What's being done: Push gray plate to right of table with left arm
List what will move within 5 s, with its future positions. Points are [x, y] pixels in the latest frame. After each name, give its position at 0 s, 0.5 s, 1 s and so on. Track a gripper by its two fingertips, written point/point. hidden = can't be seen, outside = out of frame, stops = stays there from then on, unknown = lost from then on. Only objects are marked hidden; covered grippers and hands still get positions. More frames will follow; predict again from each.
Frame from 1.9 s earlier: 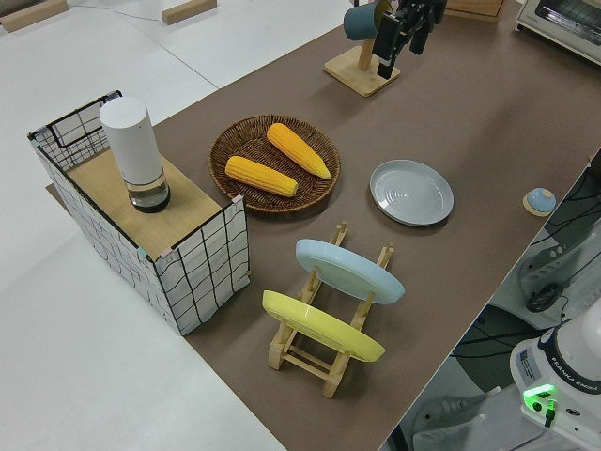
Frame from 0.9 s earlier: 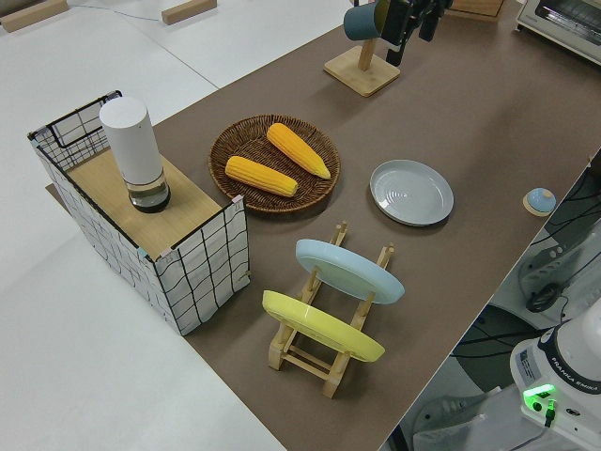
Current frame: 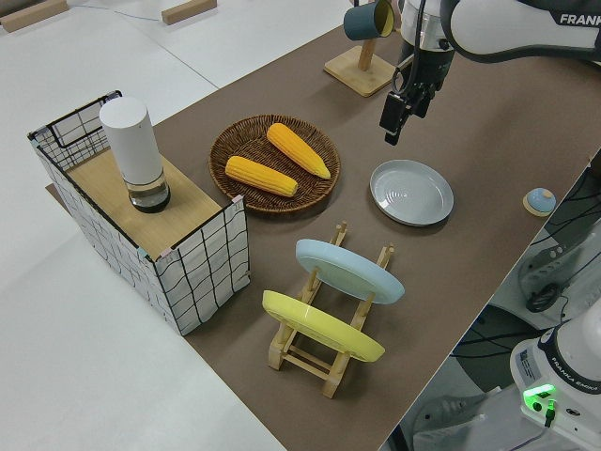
gray plate: [411, 193] [411, 193] [411, 193] [411, 193] [413, 191] [418, 187] [423, 183] [435, 173] [452, 160] [464, 148] [474, 138]
black robot gripper: [392, 142]/[420, 115] [387, 196]/[415, 168] [386, 210]/[413, 183] [385, 222]/[412, 194] [386, 229]/[411, 203] [394, 220]/[410, 203] [402, 212]/[410, 203] [417, 200]/[422, 195] [439, 185]/[442, 180] [454, 173]/[458, 168] [466, 162]/[470, 157]

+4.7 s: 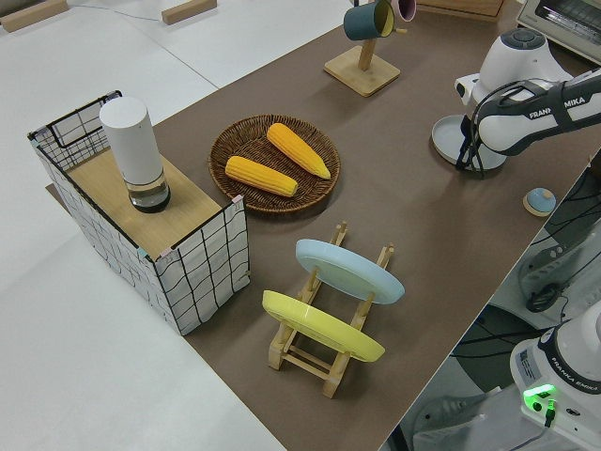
gray plate: [470, 143] [479, 133] [488, 123] [497, 114] [498, 112] stops
black robot gripper: [460, 167]/[464, 163] [472, 157]/[475, 152] [483, 147]/[486, 142] [494, 137]/[497, 132] [495, 137]/[500, 129] [497, 137]/[503, 127] [497, 140]/[507, 124] [494, 143]/[510, 119] [493, 134]/[508, 110] [477, 121]/[492, 97] [456, 106]/[471, 82]

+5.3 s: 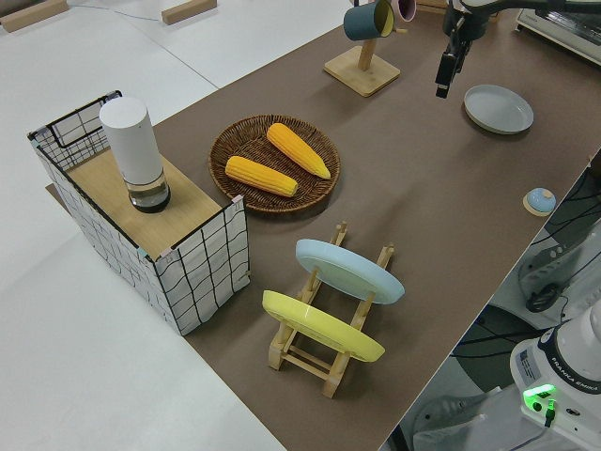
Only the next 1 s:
black robot gripper: [441, 96]/[456, 71] [417, 87]/[439, 64] [392, 79]/[421, 56]

